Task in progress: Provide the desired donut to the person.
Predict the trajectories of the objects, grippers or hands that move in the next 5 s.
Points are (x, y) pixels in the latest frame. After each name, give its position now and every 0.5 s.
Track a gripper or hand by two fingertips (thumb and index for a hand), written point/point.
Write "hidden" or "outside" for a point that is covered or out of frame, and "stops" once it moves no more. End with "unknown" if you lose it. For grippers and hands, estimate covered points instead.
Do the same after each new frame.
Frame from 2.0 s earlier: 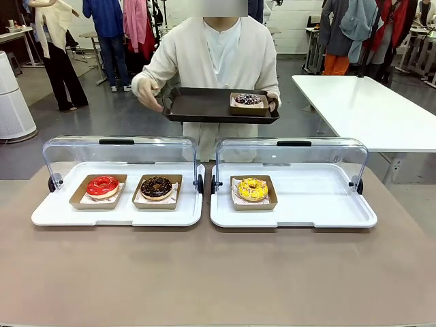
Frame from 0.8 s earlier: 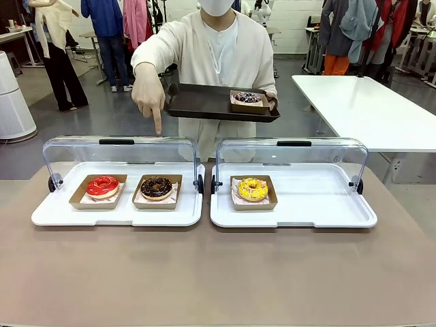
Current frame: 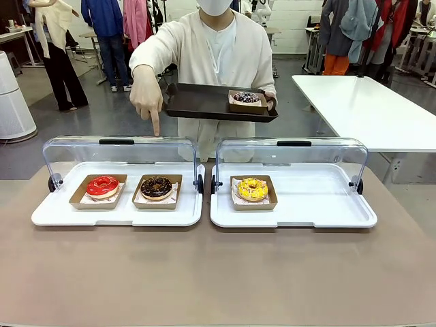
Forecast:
robot's left gripper: outside (59, 156)/(76, 134) (93, 190)/(105, 169) (93, 194)/(104, 173) (94, 194)/(106, 173) (107, 199)/(120, 178) (125, 211)/(139, 191) (132, 213)/(145, 192) (130, 213)/(142, 192) (130, 213)/(141, 193) (133, 211)/(140, 196)

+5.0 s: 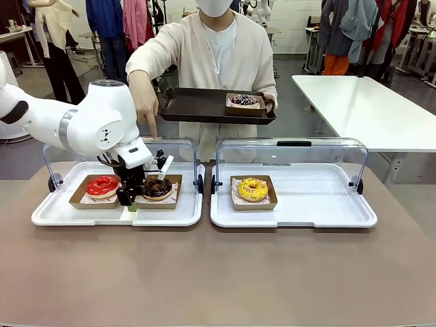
chocolate donut in cardboard box: (157, 191) (157, 190) (156, 189) (155, 193) (154, 181) (159, 147) (168, 114) (168, 115) (168, 115) (168, 116) (173, 101)
white-sprinkled dark donut in cardboard box: (245, 104) (246, 104) (247, 104) (247, 104) (248, 105) (245, 106) (248, 111) (247, 117) stops
black serving tray with handles: (218, 106) (219, 105) (219, 105) (219, 106) (220, 107) (215, 109) (213, 114) (212, 120) stops
human hand on the left: (156, 114)/(155, 138) (156, 113)/(155, 137) (156, 112)/(155, 136) (151, 100)/(154, 122) (157, 91)/(156, 99) (164, 102)/(159, 109) (151, 103)/(146, 112) (147, 108)/(141, 118) stops
human hand on the right: (264, 95)/(268, 109) (264, 95)/(269, 109) (265, 95)/(270, 109) (266, 95)/(270, 110) (268, 96)/(272, 110) (266, 97)/(270, 112) (270, 100)/(275, 117) (270, 104)/(275, 122) stops
robot's left gripper: (133, 211)/(140, 196) (138, 209)/(140, 203) (141, 206)/(141, 206) (139, 208)/(139, 208) (132, 191)/(133, 191) (132, 156)/(133, 156) (139, 123)/(139, 123) (140, 124)/(140, 123) (140, 124)/(140, 123) (140, 124)/(140, 123) (151, 105)/(151, 105)

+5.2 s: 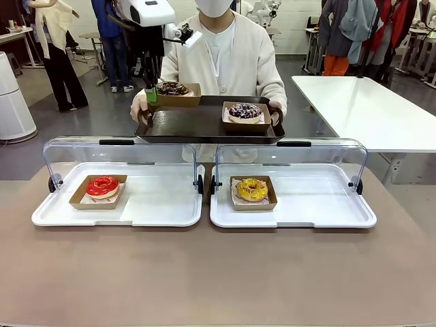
chocolate donut in cardboard box: (175, 94) (176, 110) (175, 114) (174, 114) (173, 113) (170, 113) (168, 113) (196, 110) (223, 106) (283, 105) (318, 107)
white-sprinkled dark donut in cardboard box: (246, 117) (244, 115) (243, 114) (241, 114) (240, 113) (238, 112) (235, 112) (255, 107) (275, 102) (309, 94) (325, 94)
black serving tray with handles: (210, 119) (208, 118) (207, 117) (206, 117) (205, 116) (202, 116) (200, 117) (225, 112) (250, 108) (293, 103) (319, 104)
human hand on the left: (144, 109)/(139, 121) (143, 108)/(138, 120) (142, 108)/(137, 119) (140, 108)/(136, 119) (139, 107)/(135, 119) (138, 107)/(134, 119) (136, 107)/(132, 119) (166, 105)/(163, 116) (195, 104)/(194, 113) (266, 107)/(269, 114) (312, 112)/(313, 118)
human hand on the right: (269, 103)/(274, 121) (267, 102)/(272, 119) (266, 102)/(271, 119) (264, 101)/(269, 118) (263, 100)/(267, 117) (260, 100)/(265, 117) (258, 100)/(263, 117) (272, 95)/(279, 108) (287, 91)/(294, 99) (310, 83)/(309, 89) (322, 85)/(317, 90)
robot's left gripper: (153, 100)/(153, 100) (156, 115)/(156, 115) (153, 120)/(158, 116) (153, 121)/(161, 113) (149, 120)/(163, 107) (143, 116)/(158, 102) (78, 131)/(102, 111) (50, 158)/(74, 136) (51, 156)/(75, 134) (50, 156)/(74, 134) (47, 150)/(71, 129)

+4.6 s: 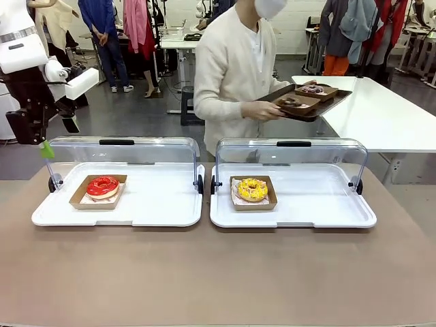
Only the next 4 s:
chocolate donut in cardboard box: (295, 104) (324, 107) (352, 110) (368, 115) (374, 120) (381, 124) stops
white-sprinkled dark donut in cardboard box: (316, 92) (328, 95) (339, 97) (348, 101) (355, 105) (361, 109) stops
black serving tray with handles: (302, 102) (324, 104) (346, 107) (358, 111) (365, 115) (371, 120) stops
human hand on the left: (280, 108)/(283, 114) (320, 113)/(321, 119) (360, 118)/(358, 124) (380, 123)/(377, 128) (386, 127)/(384, 132) (392, 131)/(390, 136) stops
human hand on the right: (315, 82)/(312, 87) (323, 85)/(319, 90) (332, 89)/(326, 93) (338, 93)/(331, 97) (343, 97)/(335, 101) (347, 101)/(340, 104) stops
robot's left gripper: (50, 156)/(74, 134) (39, 143)/(63, 123) outside outside outside outside outside outside outside

